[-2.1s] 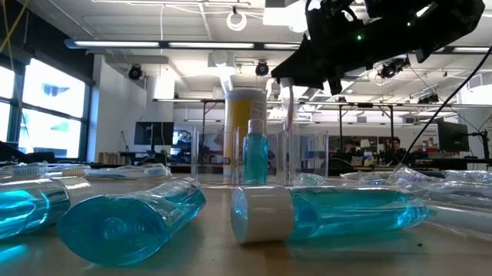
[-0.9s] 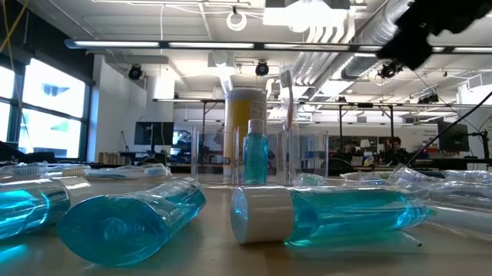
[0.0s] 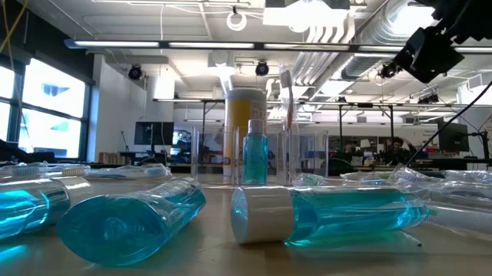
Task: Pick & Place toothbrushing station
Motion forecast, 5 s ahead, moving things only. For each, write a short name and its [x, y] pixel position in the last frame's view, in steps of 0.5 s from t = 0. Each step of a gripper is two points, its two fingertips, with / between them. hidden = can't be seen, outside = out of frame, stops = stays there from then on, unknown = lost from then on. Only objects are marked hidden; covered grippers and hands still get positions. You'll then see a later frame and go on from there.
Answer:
blue mouthwash bottle: [134, 221] [134, 221] [134, 221] [134, 221] [134, 221] [134, 221] [134, 221] [138, 221] [155, 218] [181, 211] [207, 203]
wrapped orange toothbrush: [289, 126] [289, 126] [289, 126] [289, 126] [288, 126] [288, 126] [286, 126] [285, 127] [286, 128] [286, 132] [287, 135]
robot's left gripper: outside [122, 80]/[147, 58] [145, 63]/[173, 30] [138, 75]/[165, 50] [110, 103]/[146, 81] [116, 111]/[189, 55] outside/[84, 130] [4, 176]/[100, 164] [29, 210]/[104, 206] [47, 212]/[78, 210] [61, 212]/[73, 211]
robot's right gripper: [450, 29]/[413, 66] [456, 25]/[416, 64] [461, 27]/[418, 64] [470, 23]/[423, 63] outside/[467, 47] outside/[479, 65] outside outside outside outside outside

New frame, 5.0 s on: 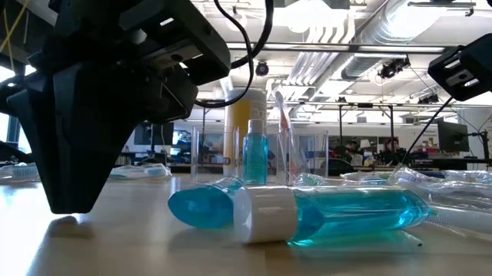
blue mouthwash bottle: hidden hidden hidden hidden hidden hidden hidden hidden [52, 171] [177, 97] [301, 22]
robot's left gripper: [61, 212]/[73, 211] [94, 192]/[103, 192] [75, 190]/[104, 187] [102, 82]/[107, 45] [14, 43]/outside outside outside outside [16, 97]/outside [211, 8]/[203, 5] [267, 46]/[260, 51]
robot's right gripper: outside outside outside outside outside outside outside outside outside outside outside/[326, 2]

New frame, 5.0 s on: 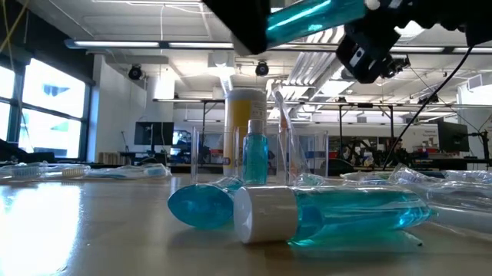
blue mouthwash bottle: [301, 22] [312, 31] [323, 39] [331, 46] [336, 44] [347, 41] [357, 45] [365, 30] [373, 10] [381, 3] [383, 4]
robot's left gripper: [267, 46]/[260, 51] [287, 50]/[281, 57] [303, 52]/[297, 59] [305, 48]/[298, 56] [308, 46]/[301, 54] [321, 37]/[315, 46] [320, 35]/[314, 45] [276, 43]/[263, 56] [312, 4]/outside outside outside
robot's right gripper: outside/[326, 2] outside/[319, 48] [346, 10]/[323, 54] [332, 43]/[327, 53] [334, 43]/[324, 61] [343, 27]/[323, 59] [341, 41]/[333, 53] [339, 53]/[331, 64] [343, 11]/[338, 17] outside/[351, 4] outside/[351, 4]

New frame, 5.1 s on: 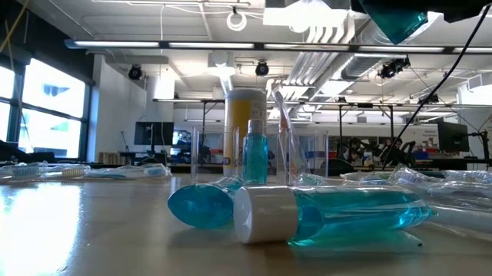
blue mouthwash bottle: [383, 4] [387, 4] [375, 3] [307, 11] [259, 53] [256, 80] [253, 96] [258, 114] [265, 112] [257, 137] [252, 146]
robot's left gripper: outside outside outside outside [257, 54]/[259, 53] [258, 74]/[259, 73] [248, 97]/[248, 97] [257, 108]/[258, 108] [264, 108]/[264, 108] [259, 131]/[260, 132] [246, 135]/[246, 136]
robot's right gripper: [356, 1]/[351, 6] [359, 2]/[353, 7] [362, 4]/[350, 13] [384, 10]/[373, 15] outside/[389, 8] [409, 10]/[389, 17] [409, 10]/[389, 17] [409, 11]/[389, 18] [409, 11]/[389, 18] [408, 15]/[387, 21] [407, 21]/[385, 27]

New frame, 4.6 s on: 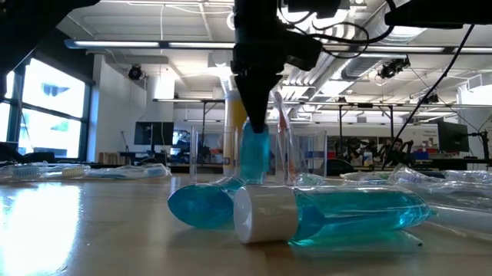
blue mouthwash bottle: [255, 143] [251, 147] [247, 151] stops
robot's left gripper: [255, 133]/[255, 134] [246, 134]/[246, 136] [247, 134]/[247, 137] [248, 128]/[248, 131] [257, 101]/[258, 101] [240, 64]/[239, 59] [227, 50]/[223, 43] [139, 77]/[137, 77] [149, 129]/[152, 129] [142, 150]/[144, 150] [140, 166]/[143, 166]
robot's right gripper: [407, 16]/[386, 22] [407, 21]/[385, 27] [407, 21]/[385, 27] [407, 22]/[385, 28] [407, 23]/[386, 29] [407, 23]/[386, 30] [413, 26]/[388, 33] [413, 28]/[388, 36] [393, 46]/[371, 54] [400, 53]/[375, 62] [399, 51]/[374, 60]

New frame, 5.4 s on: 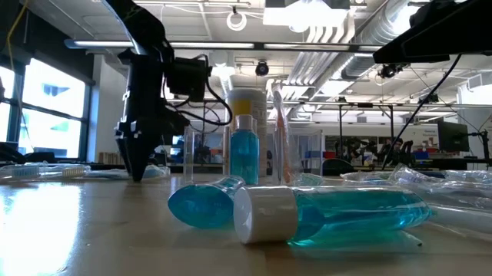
wrapped blue toothbrush: [125, 172] [121, 173] [126, 141] [177, 70] [199, 73] [211, 97] [222, 121] [228, 120] [229, 125] stops
robot's left gripper: [125, 186]/[129, 189] [120, 193]/[121, 194] [153, 152]/[153, 152] [202, 57]/[202, 57] [253, 22]/[253, 22] [245, 72]/[245, 72] [238, 94]/[240, 94] [245, 90]/[247, 89] [247, 84]/[258, 76] [231, 7]/outside [215, 9]/outside
robot's right gripper: [399, 51]/[375, 60] [400, 53]/[375, 61] [398, 53]/[374, 62] [412, 59]/[381, 69] [413, 55]/[381, 66] [417, 59]/[383, 69] [406, 60]/[377, 71] [407, 62]/[377, 72] [404, 62]/[376, 73] [437, 38]/[410, 65] [362, 74]/[363, 84]

